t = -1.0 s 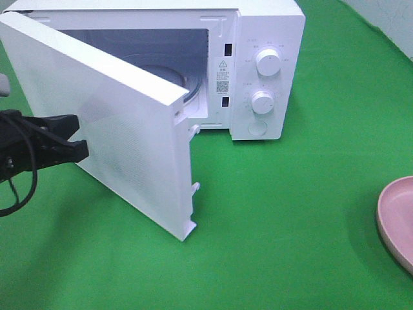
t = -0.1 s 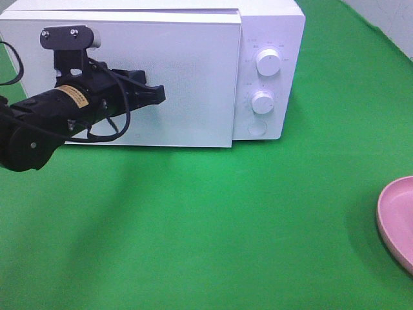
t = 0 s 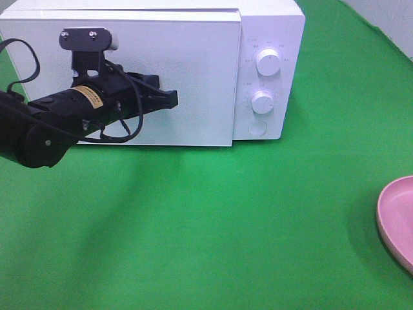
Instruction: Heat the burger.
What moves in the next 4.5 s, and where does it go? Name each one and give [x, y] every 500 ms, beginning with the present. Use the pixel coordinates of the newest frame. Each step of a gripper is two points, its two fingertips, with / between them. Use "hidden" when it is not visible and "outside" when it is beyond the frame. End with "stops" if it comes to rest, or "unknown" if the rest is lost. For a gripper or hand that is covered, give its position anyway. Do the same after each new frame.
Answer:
black robot gripper: [176, 99]/[158, 82] [193, 110]/[178, 97] [187, 121]/[179, 113] [176, 187]/[179, 159] outside outside outside outside outside outside

